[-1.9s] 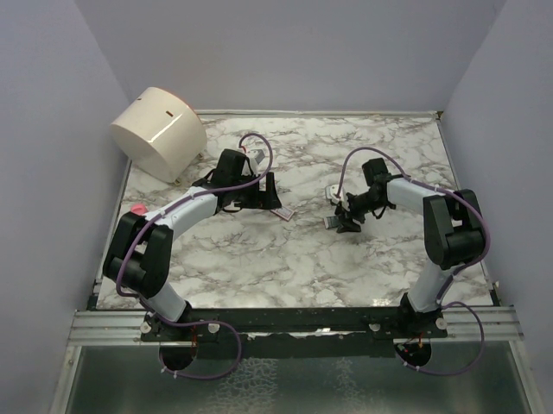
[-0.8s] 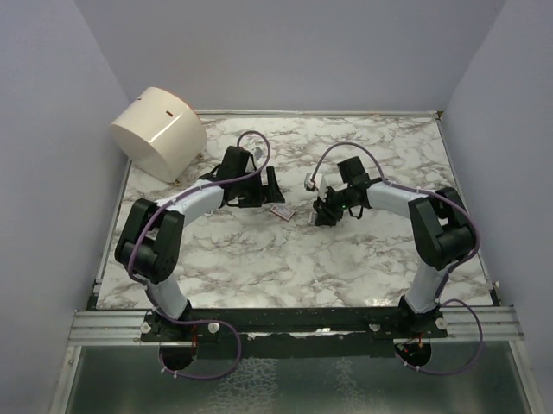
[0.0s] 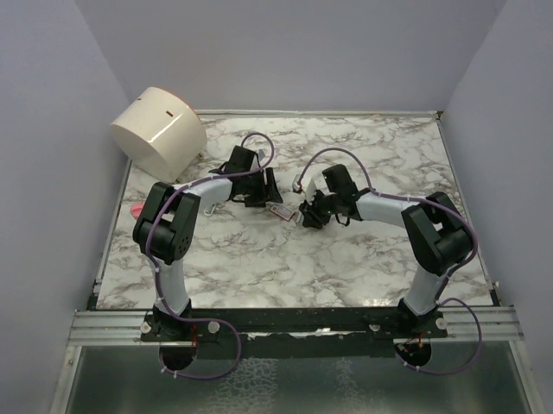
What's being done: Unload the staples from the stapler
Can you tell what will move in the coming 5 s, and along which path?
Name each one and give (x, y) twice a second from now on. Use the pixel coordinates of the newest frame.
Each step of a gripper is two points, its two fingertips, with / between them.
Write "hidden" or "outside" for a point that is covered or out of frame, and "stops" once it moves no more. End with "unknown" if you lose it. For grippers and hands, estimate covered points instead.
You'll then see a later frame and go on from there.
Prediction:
robot's right gripper: (304, 225)/(307, 216) (300, 225)/(303, 217) (298, 223)/(302, 215) (298, 221)/(302, 213) (298, 221)/(305, 210) (298, 220)/(304, 211) (298, 220)/(302, 211) (296, 221)/(301, 209) (317, 209)/(327, 203) (317, 222)/(323, 224) (314, 223)/(316, 224)

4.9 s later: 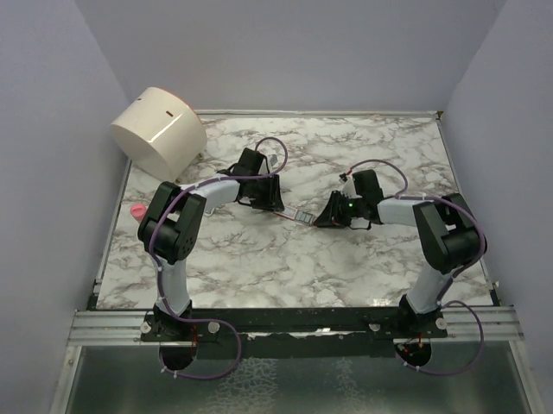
small tray of grey staples: (305, 218) (302, 216) (301, 215) (300, 214) (298, 212) (295, 211) (292, 211) hidden hidden hidden hidden
robot's right gripper: (314, 223)/(317, 225) (312, 221)/(313, 222) (310, 218)/(311, 218) (308, 217)/(310, 218) (308, 216)/(309, 216) (304, 214)/(305, 215) (301, 213)/(302, 214) stops

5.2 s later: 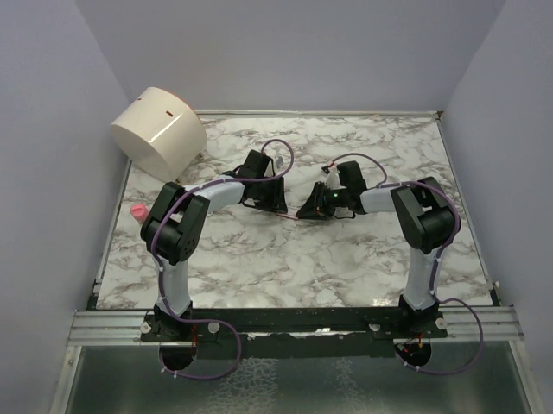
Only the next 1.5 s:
robot's left gripper: (279, 211)/(287, 211) (279, 211)/(287, 211) (254, 189)/(277, 192) (180, 118)/(220, 123)
robot's right gripper: (296, 215)/(299, 217) (296, 215)/(299, 217) (311, 197)/(329, 195) (374, 147)/(410, 125)

